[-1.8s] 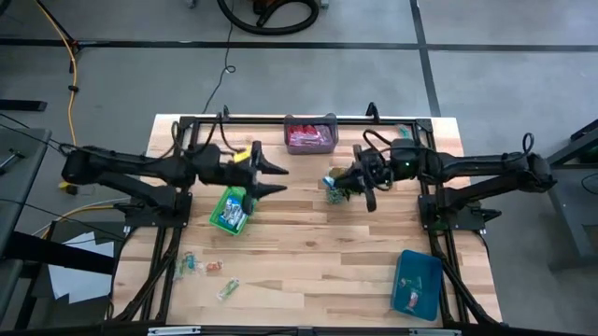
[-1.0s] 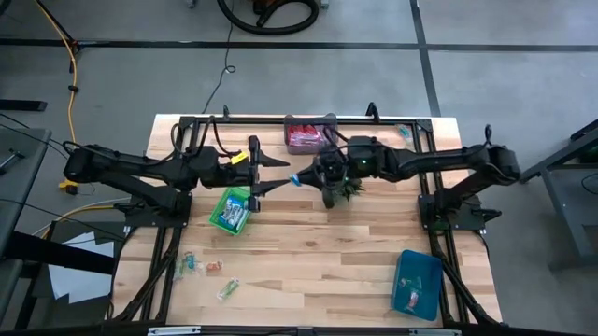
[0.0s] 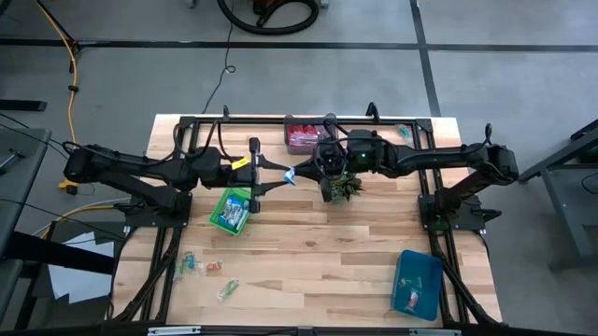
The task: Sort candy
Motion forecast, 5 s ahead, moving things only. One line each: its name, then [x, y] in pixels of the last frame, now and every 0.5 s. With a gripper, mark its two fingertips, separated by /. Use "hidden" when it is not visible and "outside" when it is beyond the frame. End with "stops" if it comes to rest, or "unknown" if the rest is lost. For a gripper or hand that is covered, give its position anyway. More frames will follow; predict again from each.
blue and white wrapped candy: [290, 175] [270, 177] [250, 178] [234, 196] [228, 207] [223, 211] stops
orange-red wrapped candy: [213, 267] [213, 267] [213, 267] [213, 267] [213, 267] [213, 267] hidden hidden hidden hidden [279, 179]
robot's left gripper: [290, 170]/[290, 181] [286, 169]/[286, 170] [250, 165]/[250, 165] [229, 207]/[229, 207] [226, 208]/[230, 209] [229, 212]/[234, 215] [219, 273]/[221, 281] [219, 262]/[220, 271] [218, 261]/[220, 270] [237, 243]/[237, 244] [280, 176]/[280, 176]
robot's right gripper: [292, 170]/[292, 170] [294, 162]/[295, 159] [315, 152]/[321, 142] [322, 159]/[327, 149] [323, 161]/[328, 151] [325, 162]/[330, 152] [327, 164]/[332, 154] [328, 163]/[333, 153] [329, 163]/[334, 154] [325, 169]/[329, 160] [309, 171]/[309, 160]

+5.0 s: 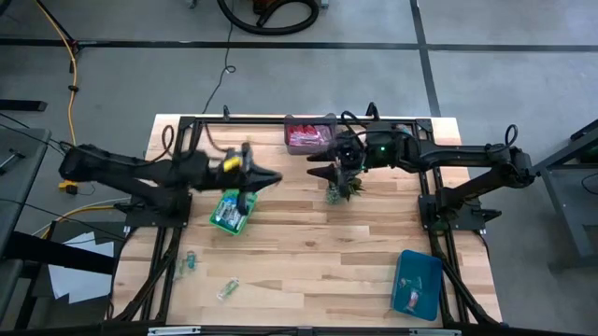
orange-red wrapped candy: [279, 179] [293, 165] [294, 164] [296, 162] [316, 159] [361, 187] [378, 232] hidden hidden hidden [400, 257]
blue plastic bin: [417, 285] [417, 285] [417, 285] [417, 285] [417, 285] [417, 285] [417, 285] [416, 283] [414, 276] [408, 270] [408, 269]
robot's left gripper: [280, 176]/[280, 176] [296, 164]/[296, 164] [295, 163]/[295, 163] [295, 162]/[295, 162] [277, 156]/[276, 164] [256, 160]/[257, 168] stops
robot's right gripper: [309, 171]/[309, 160] [304, 173]/[303, 162] [294, 174]/[293, 163] [293, 168]/[293, 167] [315, 156]/[315, 156] [367, 178]/[367, 178] [389, 254]/[389, 254] [426, 278]/[426, 278] [408, 253]/[408, 253] [401, 251]/[401, 250] [409, 266]/[415, 255]

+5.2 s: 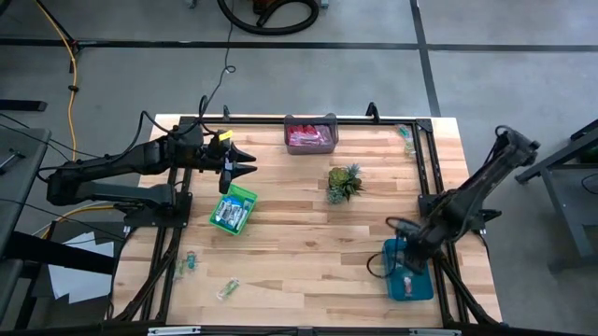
light green wrapped candy: [228, 288] [228, 288] [228, 288] [228, 288] [228, 288] [228, 288] hidden hidden hidden hidden [271, 186]
robot's left gripper: [256, 160]/[257, 167] [259, 152]/[259, 160] [260, 156]/[258, 165] [263, 161]/[262, 170] [243, 257]/[241, 264] [230, 281]/[233, 288] [229, 277]/[234, 288] [230, 276]/[235, 287] [228, 276]/[231, 282] [238, 269]/[238, 269] [276, 169]/[276, 169]
robot's right gripper: [408, 264]/[414, 251] [355, 174]/[363, 161] [317, 172]/[321, 156] [317, 167]/[321, 151] [318, 165]/[322, 150] [319, 162]/[324, 148] [320, 165]/[326, 151] [321, 166]/[326, 152] [322, 168]/[327, 154] [322, 169]/[328, 154] [318, 166]/[322, 152]

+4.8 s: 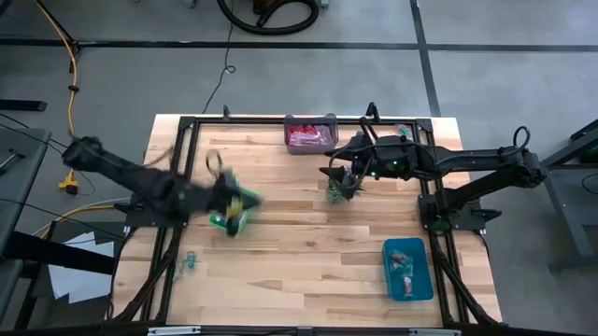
light green wrapped candy: [258, 204] [290, 158] [293, 163] [295, 163] [295, 164] [295, 164] [308, 170] [340, 183] [369, 202] [389, 248] [397, 271]
robot's left gripper: [260, 206]/[260, 206] [292, 154]/[292, 154] [295, 158]/[295, 158] [296, 159]/[296, 159] [297, 158]/[297, 158] [297, 159]/[297, 159] [297, 159]/[297, 159] [286, 142]/[285, 153] [272, 148]/[273, 160] [278, 153]/[280, 162] [278, 152]/[280, 161]
robot's right gripper: [320, 169]/[326, 155] [310, 163]/[314, 148] [295, 180]/[298, 164] [296, 171]/[300, 156] [294, 176]/[297, 160] [292, 177]/[295, 162] [293, 170]/[294, 169] [315, 166]/[315, 165] [377, 208]/[377, 208] [407, 276]/[407, 276] [405, 285]/[406, 284]

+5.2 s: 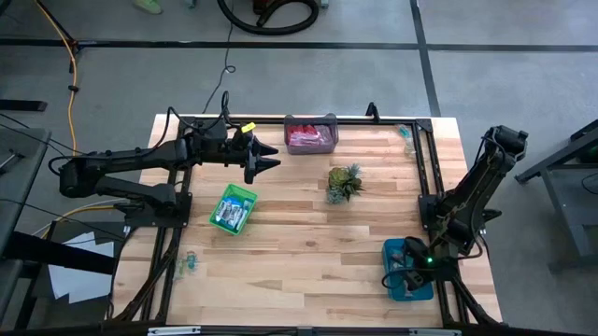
teal wrapped candy: [191, 262] [191, 262] [191, 262] [191, 262] [191, 262] [191, 262] [191, 262] [195, 262] [202, 262] [209, 261] [249, 189]
robot's left gripper: [278, 152]/[280, 161] [278, 152]/[280, 161] [280, 147]/[282, 157] [282, 160]/[278, 176] [283, 154]/[281, 168] [284, 152]/[282, 163] [241, 213]/[246, 221] [189, 263]/[201, 264] [188, 255]/[201, 257] [214, 255]/[215, 256] [240, 164]/[240, 164]
robot's right gripper: [409, 289]/[413, 287] [404, 298]/[410, 292] [352, 227]/[356, 217] [332, 166]/[334, 152] [322, 166]/[325, 148] [322, 166]/[325, 148] [322, 169]/[325, 151] [323, 173]/[326, 156] [323, 167]/[327, 150] [323, 167]/[326, 151] [323, 157]/[327, 141]

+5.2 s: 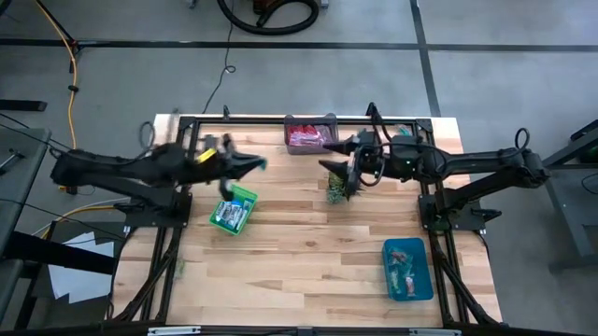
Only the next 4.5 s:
teal wrapped candy: [263, 164] [294, 163] [295, 164] [295, 164] [308, 156] [360, 208] [398, 272] [401, 272] [403, 275] [403, 278]
robot's left gripper: [260, 158]/[260, 158] [294, 159]/[294, 159] [295, 160]/[295, 160] [296, 162]/[296, 162] [294, 156]/[293, 160] [262, 140]/[264, 149] stops
robot's right gripper: [320, 160]/[324, 146] [305, 173]/[307, 160] [292, 173]/[296, 160] [293, 171]/[295, 162] [300, 164]/[300, 163] [372, 220]/[372, 220] [414, 285]/[414, 284] [414, 286]/[416, 285] [410, 293]/[417, 289] [351, 214]/[351, 209]

